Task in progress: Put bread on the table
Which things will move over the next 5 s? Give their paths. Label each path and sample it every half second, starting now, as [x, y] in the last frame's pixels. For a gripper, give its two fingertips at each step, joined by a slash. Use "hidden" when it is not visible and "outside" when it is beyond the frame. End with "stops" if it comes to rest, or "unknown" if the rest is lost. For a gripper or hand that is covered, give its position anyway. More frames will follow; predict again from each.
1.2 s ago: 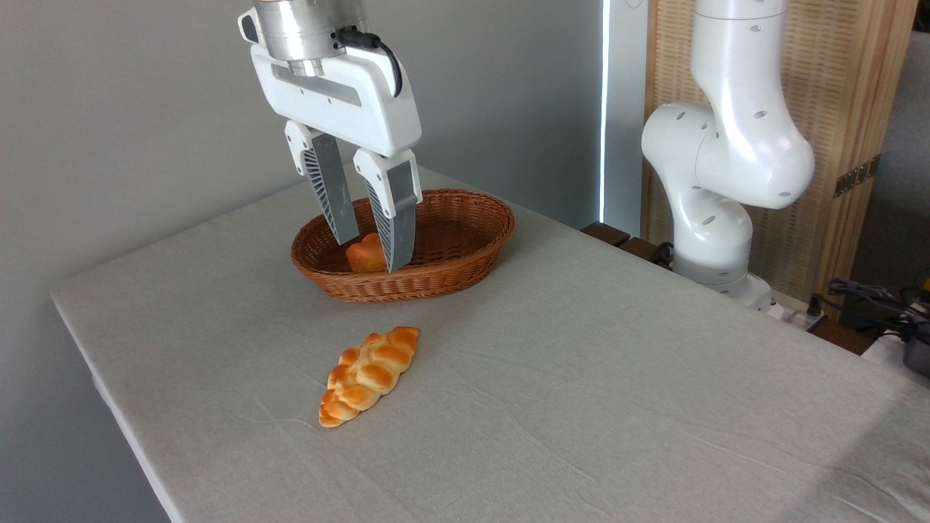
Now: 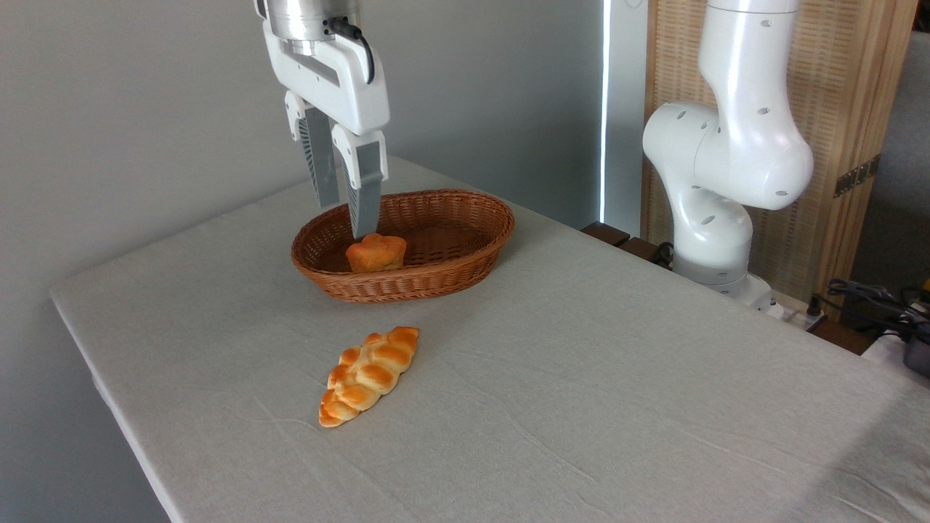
orange muffin: [376, 256] [376, 256] [376, 256] [375, 256] [372, 257] [375, 257] [375, 259] [374, 257] [373, 249] [371, 241] [416, 321]
white robot gripper with grey fingers: [328, 208]/[362, 240] [347, 216]/[370, 245] [366, 225]/[379, 250] [377, 236]/[382, 259] [373, 251]/[378, 273] [378, 256]/[381, 272] [378, 256]/[381, 272] [378, 253]/[381, 269] [377, 242]/[381, 257] [376, 231]/[381, 245] [421, 310]/[426, 328]

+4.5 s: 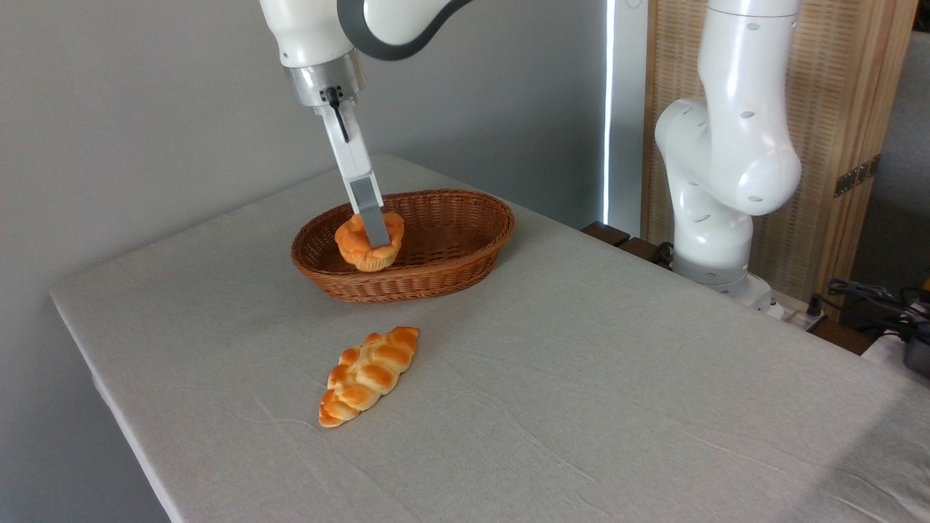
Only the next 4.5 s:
orange muffin: [371, 241] [416, 321] [461, 401] [466, 401] [478, 404] stops
white robot gripper with grey fingers: [376, 231]/[381, 245] [421, 310]/[426, 328] [466, 389]/[472, 411] [456, 354]/[462, 381] [442, 296]/[448, 333] [396, 269]/[420, 305] [351, 242]/[392, 277] [338, 236]/[388, 270] [347, 243]/[397, 277] [350, 247]/[398, 279]

